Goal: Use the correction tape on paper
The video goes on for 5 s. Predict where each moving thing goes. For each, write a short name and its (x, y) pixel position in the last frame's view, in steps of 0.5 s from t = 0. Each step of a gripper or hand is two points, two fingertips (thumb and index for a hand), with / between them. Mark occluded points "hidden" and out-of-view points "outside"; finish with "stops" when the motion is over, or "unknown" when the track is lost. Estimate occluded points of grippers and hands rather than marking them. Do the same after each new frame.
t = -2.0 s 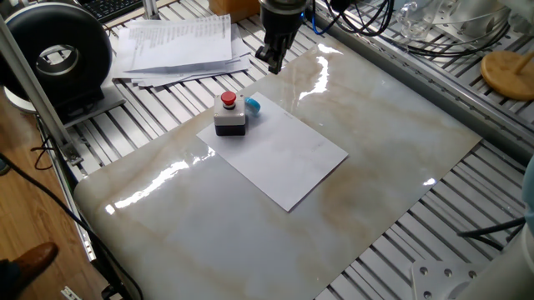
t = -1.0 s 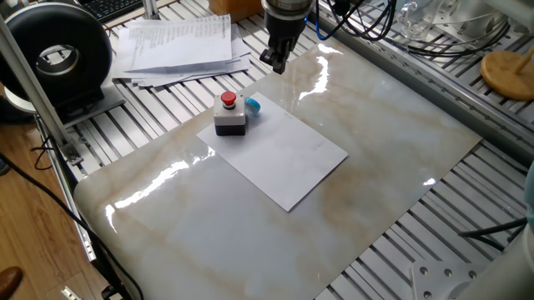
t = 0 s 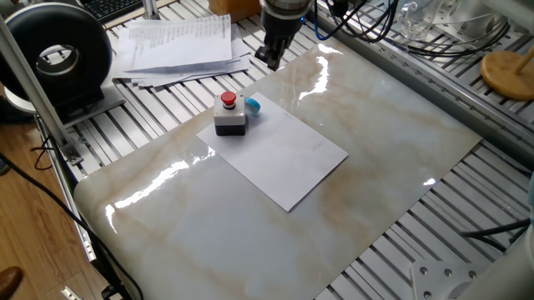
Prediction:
gripper: (268, 68)/(269, 67) (253, 61)/(254, 61) (260, 66)/(261, 66) (261, 73)/(268, 63) (258, 81)/(266, 66) (256, 90)/(262, 75) (250, 98)/(257, 84) (247, 104)/(253, 89) (246, 108)/(252, 92) stops

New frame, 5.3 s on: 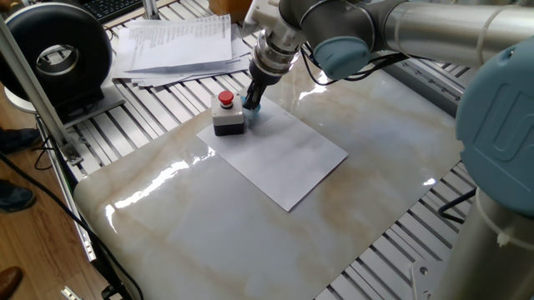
blue correction tape dispenser: (251, 104) (251, 103) (251, 103) (251, 103) (250, 103) (250, 102) (264, 97) (282, 92) (295, 98) (292, 101) (292, 102)
gripper: (244, 107)/(249, 95) (244, 107)/(248, 95) (244, 107)/(248, 96) (247, 109)/(251, 99) (250, 108)/(253, 103) (252, 105)/(252, 104) (267, 96)/(268, 95) (291, 93)/(292, 92) (298, 100)/(299, 99) (294, 100)/(294, 100) (291, 102)/(292, 101)

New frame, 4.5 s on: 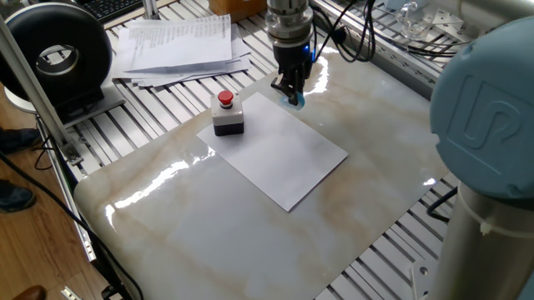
blue correction tape dispenser: (292, 101) (292, 102) (291, 103) (288, 103) (286, 103) (288, 105) (292, 107) (295, 110) stops

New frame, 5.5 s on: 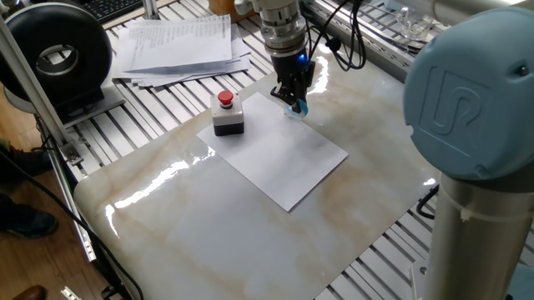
human hand on the right: outside outside outside outside outside outside outside (164, 228)/(193, 220) (188, 220)/(217, 214) (218, 210)/(246, 206) (248, 200)/(276, 197)

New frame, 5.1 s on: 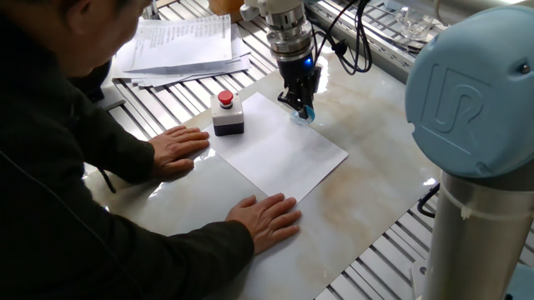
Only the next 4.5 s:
blue correction tape dispenser: (304, 116) (305, 118) (306, 118) (308, 119) (310, 120) (311, 118) (303, 112) (296, 106) (297, 109) (298, 112)
gripper: (305, 115)/(305, 114) (306, 117)/(307, 116) (308, 117)/(308, 117) (310, 117)/(310, 117) (311, 118)/(312, 118) (313, 117)/(313, 116) (302, 110)/(302, 109) (298, 106)/(298, 106) (299, 110)/(300, 110) (299, 111)/(300, 111)

